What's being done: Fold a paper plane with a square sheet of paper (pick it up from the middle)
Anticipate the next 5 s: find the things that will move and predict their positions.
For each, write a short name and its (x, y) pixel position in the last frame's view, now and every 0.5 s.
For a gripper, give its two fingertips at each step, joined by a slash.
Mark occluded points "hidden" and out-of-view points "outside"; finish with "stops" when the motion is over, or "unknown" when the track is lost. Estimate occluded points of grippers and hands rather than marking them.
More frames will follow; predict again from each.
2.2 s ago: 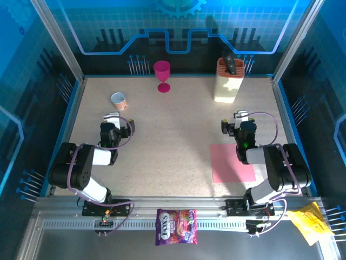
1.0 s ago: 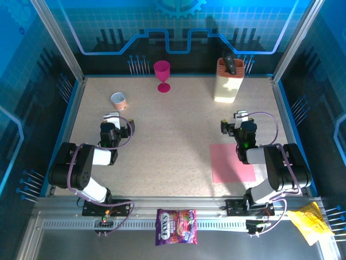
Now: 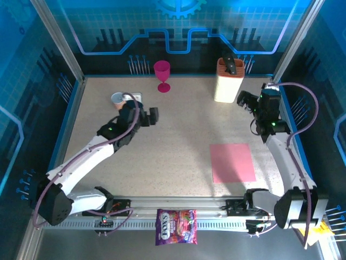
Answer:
pink square sheet of paper: (232, 163) (232, 163) (232, 163) (231, 162) (210, 156) (176, 144) (162, 139) stops
robot's left gripper: (132, 110)/(153, 110) (194, 137)/(212, 145) (201, 147)/(218, 157) (200, 150)/(216, 161) (180, 146)/(197, 155) (138, 137)/(156, 142) (153, 129)/(172, 127) (149, 135)/(168, 131) (155, 139)/(170, 129) (151, 146)/(165, 135) (155, 143)/(169, 132)
robot's right gripper: (244, 94)/(264, 102) (241, 117)/(259, 127) (245, 115)/(260, 127) (242, 105)/(256, 117) (215, 100)/(230, 109) (205, 96)/(221, 104) (207, 90)/(221, 97) (201, 93)/(212, 100) (204, 117)/(219, 122) (201, 134)/(217, 140) (200, 141)/(215, 146)

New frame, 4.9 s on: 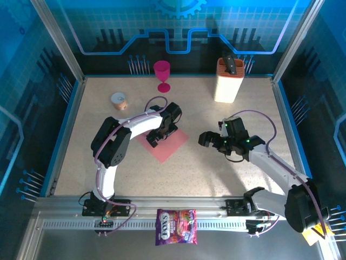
pink square sheet of paper: (162, 139) (162, 139) (162, 140) (161, 141) (167, 138) (181, 147) (189, 155) (185, 155) stops
robot's left gripper: (155, 143)/(169, 132) (155, 143)/(169, 133) (154, 145)/(168, 135) (154, 146)/(166, 137) (160, 137)/(166, 134) (182, 143)/(189, 141) (179, 157)/(185, 155) (171, 154)/(180, 151) (162, 153)/(173, 151) stops
robot's right gripper: (200, 141)/(215, 147) (200, 140)/(214, 146) (200, 140)/(215, 146) (202, 139)/(217, 145) (202, 139)/(217, 146) (208, 140)/(223, 147) (209, 142)/(224, 148) (200, 149)/(216, 153) (193, 147)/(207, 151) (188, 144)/(199, 148) (190, 138)/(200, 142)

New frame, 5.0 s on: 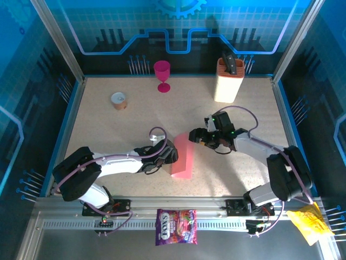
robot's left gripper: (162, 155)/(174, 153) (162, 154)/(175, 153) (165, 155)/(179, 154) (166, 154)/(180, 155) (163, 155)/(178, 156) (166, 154)/(180, 154) stops
robot's right gripper: (190, 138)/(200, 142) (189, 140)/(199, 144) (196, 141)/(205, 145) (199, 142)/(205, 145) (197, 147)/(200, 148) (197, 147)/(199, 148) (197, 147)/(199, 148) (201, 148)/(201, 148) (213, 144)/(213, 145) (207, 148)/(207, 148) (199, 149)/(199, 149)

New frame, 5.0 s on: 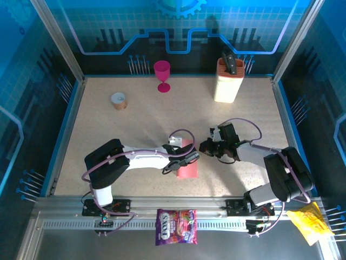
robot's left gripper: (167, 155)/(181, 156) (167, 155)/(181, 156) (167, 155)/(181, 156) (167, 155)/(181, 156) (165, 150)/(181, 149) (183, 150)/(183, 150) (184, 154)/(184, 154) (180, 156)/(180, 156) (180, 148)/(180, 148) (179, 145)/(180, 145) (176, 143)/(176, 143)
robot's right gripper: (199, 149)/(199, 149) (193, 153)/(193, 153) (193, 153)/(193, 153) (193, 155)/(193, 155) (193, 154)/(193, 154) stops

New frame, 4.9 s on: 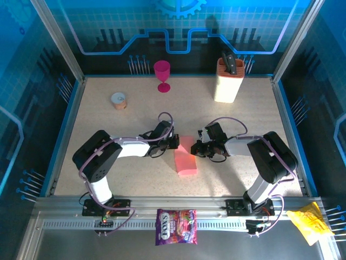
robot's left gripper: (177, 141)/(178, 141) (176, 140)/(177, 140) (176, 138)/(176, 138) (178, 138)/(178, 138) (180, 160)/(180, 160) (182, 161)/(182, 161) (181, 168)/(182, 168) (179, 166)/(180, 166) (179, 134)/(179, 134) (181, 140)/(182, 140) (176, 142)/(176, 142)

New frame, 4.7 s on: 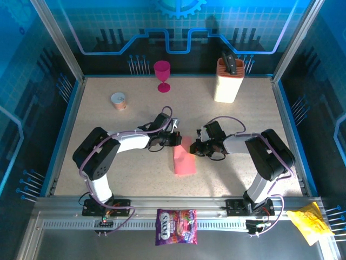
robot's right gripper: (190, 153)/(190, 153) (190, 153)/(190, 153) (190, 153)/(190, 153) (190, 153)/(190, 153) (189, 151)/(189, 151) (182, 143)/(182, 143) (171, 152)/(171, 152) (172, 159)/(172, 159) (173, 164)/(173, 164) (178, 173)/(178, 173) (177, 164)/(177, 164)

